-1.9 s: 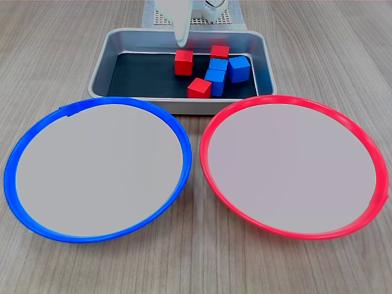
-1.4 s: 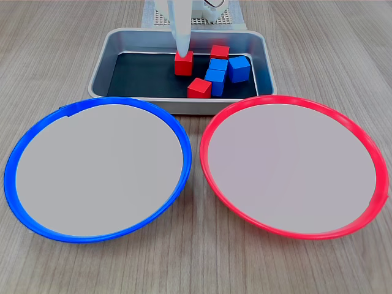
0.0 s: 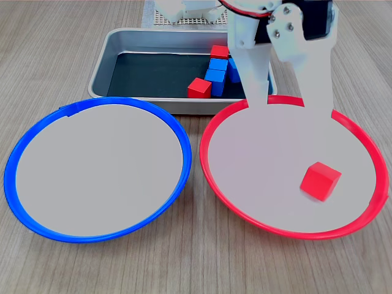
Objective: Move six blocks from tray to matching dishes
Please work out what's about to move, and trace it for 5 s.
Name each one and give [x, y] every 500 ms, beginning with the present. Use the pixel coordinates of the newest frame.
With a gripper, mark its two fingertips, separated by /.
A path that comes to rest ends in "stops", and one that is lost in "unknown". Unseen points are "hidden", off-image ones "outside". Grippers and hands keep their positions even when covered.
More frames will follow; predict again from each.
red cube: [320, 181] [305, 186] [296, 189] [296, 189] [296, 189] [296, 189] [296, 189] [296, 189] [296, 189] [296, 189] [301, 191]
red cube: [199, 91] [199, 91] [199, 91] [199, 91] [199, 91] [199, 91] [199, 91] [199, 91] [196, 82] [254, 95] [266, 165]
blue cube: [239, 69] [239, 69] [239, 69] [217, 73] [163, 83] [117, 171] [106, 193] stops
blue cube: [217, 71] [217, 71] [217, 71] [215, 71] [210, 71] stops
white robot gripper: [260, 124]/[320, 140] [237, 74]/[268, 90] [227, 49]/[242, 66] [213, 62]/[223, 80] [166, 76]/[155, 93] [121, 122]/[101, 146] [153, 68]/[167, 86] [181, 74]/[212, 89] [188, 71]/[211, 85] [251, 84]/[272, 101] [255, 83]/[271, 90]

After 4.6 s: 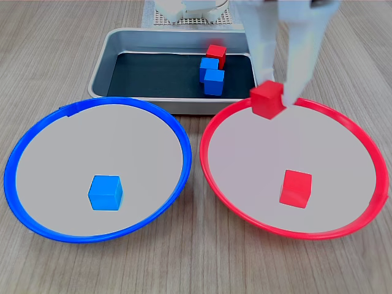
red cube: [268, 99] [265, 181] stops
blue cube: [214, 83] [214, 83] [214, 83] [213, 83] [200, 91] [159, 131] [119, 171] stops
blue cube: [209, 70] [209, 70] [209, 70] [209, 70] [209, 69] [209, 69] [209, 69] [209, 69] [209, 69] [195, 73] [132, 87]
white robot gripper: [266, 88]/[287, 105] [252, 81]/[266, 86] [193, 44]/[210, 52] [198, 67]/[230, 76] [193, 79]/[213, 87] [172, 75]/[178, 87] [150, 71]/[144, 86] [198, 55]/[211, 68] [198, 54]/[216, 71] [191, 66]/[205, 84] [136, 78]/[126, 97]

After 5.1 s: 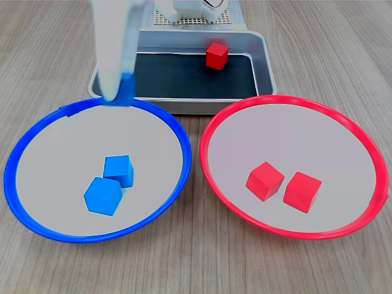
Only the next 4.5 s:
red cube: [217, 56] [217, 56] [217, 56] [216, 56] [212, 55] [271, 101] [307, 163] [312, 175] stops
blue cube: [119, 89] [78, 180] [80, 183] stops
white robot gripper: [126, 81]/[110, 100] [106, 118]/[92, 140] [198, 49]/[208, 57] [195, 40]/[229, 50] [200, 50]/[223, 58] [261, 93]/[287, 110] [253, 86]/[267, 88] [192, 37]/[190, 30] [194, 51]/[193, 45] [190, 53]/[189, 47]

